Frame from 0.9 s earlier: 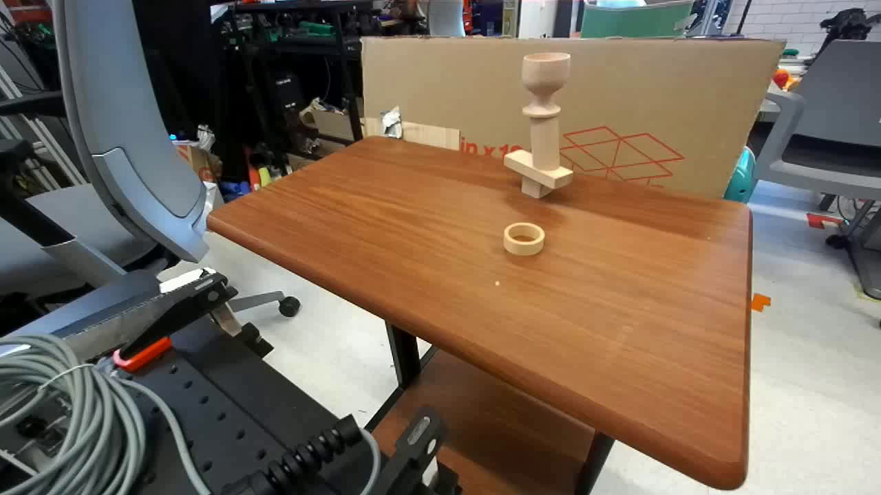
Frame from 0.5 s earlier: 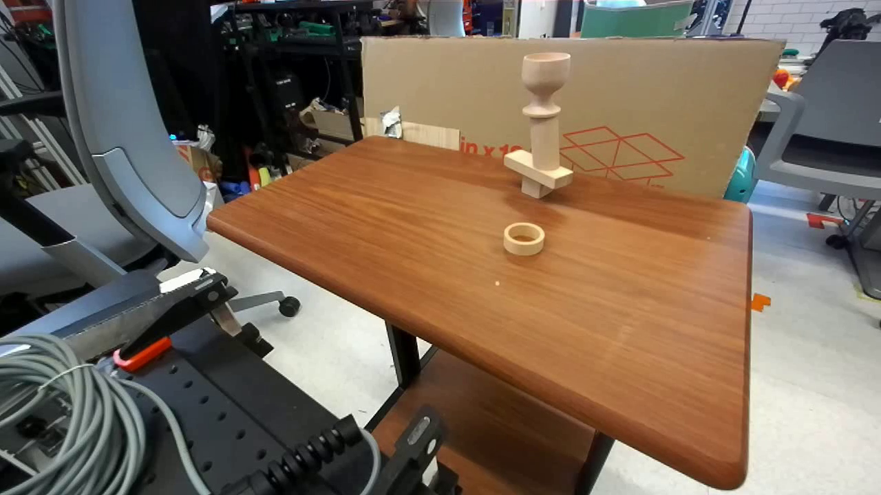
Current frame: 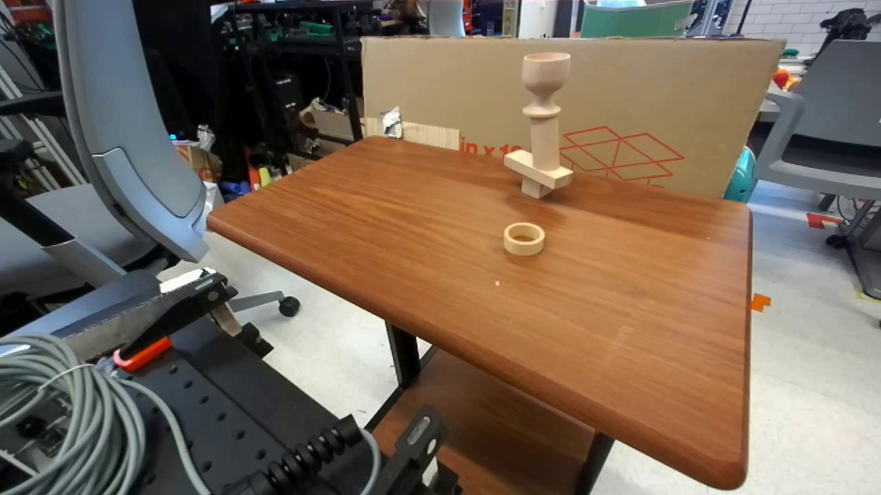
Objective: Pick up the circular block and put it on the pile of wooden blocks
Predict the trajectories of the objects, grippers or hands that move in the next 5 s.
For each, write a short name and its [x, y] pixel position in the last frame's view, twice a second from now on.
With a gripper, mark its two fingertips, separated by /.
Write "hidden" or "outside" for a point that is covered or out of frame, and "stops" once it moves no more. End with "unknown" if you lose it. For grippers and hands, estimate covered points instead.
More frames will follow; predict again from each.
wooden ring block: [523, 239] [523, 239] [523, 239] [523, 239] [523, 239] [523, 239] [523, 239] [521, 223] [512, 142] [504, 61] [497, 1]
black two-finger gripper: outside outside [420, 5]/[520, 19] [434, 51]/[531, 68] [457, 128]/[549, 150] [480, 205]/[566, 231] [490, 227]/[567, 253] [494, 218]/[561, 241] [488, 139]/[546, 155] [482, 60]/[531, 69] [478, 1]/[520, 5]

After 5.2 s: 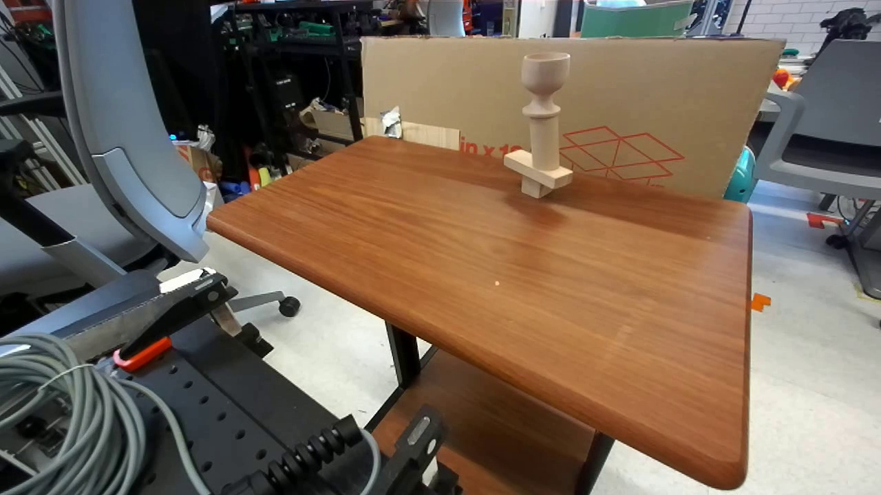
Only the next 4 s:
wooden ring block: hidden hidden [549, 11] [545, 23] [540, 35] [539, 42] [542, 46] [545, 49] [548, 51]
black two-finger gripper: outside outside [540, 11]/[575, 18] [535, 22]/[569, 30] [530, 34]/[563, 42] [530, 40]/[562, 49] [529, 39]/[566, 48] [520, 23]/[574, 32] [512, 10]/[581, 18]

